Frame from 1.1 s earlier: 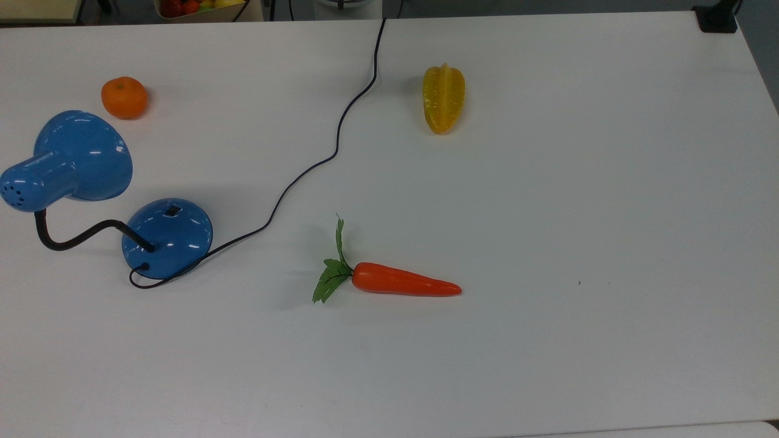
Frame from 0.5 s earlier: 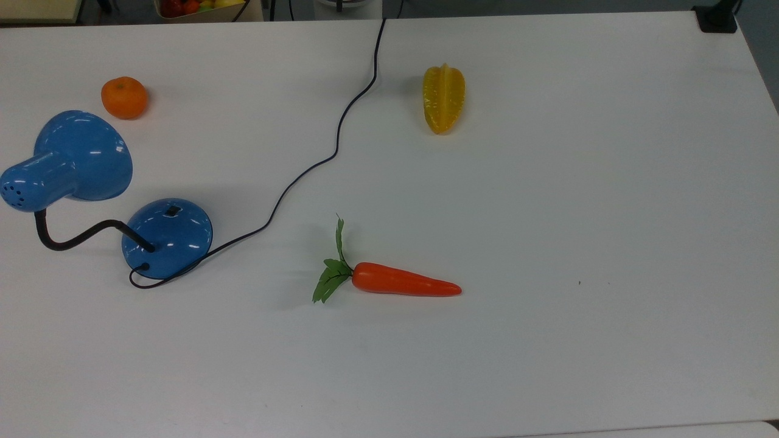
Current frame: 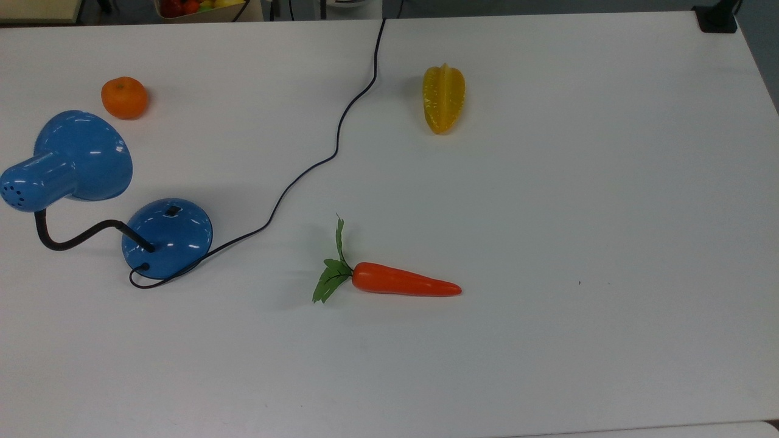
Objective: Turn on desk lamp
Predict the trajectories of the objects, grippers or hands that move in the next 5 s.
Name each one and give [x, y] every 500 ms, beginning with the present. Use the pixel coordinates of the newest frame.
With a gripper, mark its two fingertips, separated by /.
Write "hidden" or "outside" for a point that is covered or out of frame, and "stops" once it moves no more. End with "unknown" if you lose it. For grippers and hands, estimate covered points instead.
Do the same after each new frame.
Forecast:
gripper: [277, 12]/[320, 14] [299, 20]/[300, 20] [267, 52]/[267, 52] [231, 106]/[231, 106] [198, 163]/[198, 163] [172, 191]/[172, 191] [160, 205]/[160, 205] [161, 210]/[162, 210] [164, 212]/[164, 212] [163, 215]/[164, 215] [178, 212]/[179, 212]

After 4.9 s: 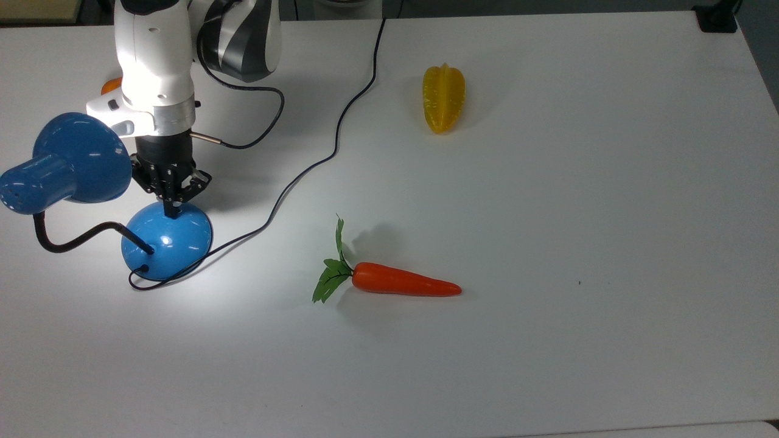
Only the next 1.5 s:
gripper: [172, 214]/[172, 214] [243, 168]/[243, 169] [304, 86]/[306, 86] [302, 18]/[321, 18]

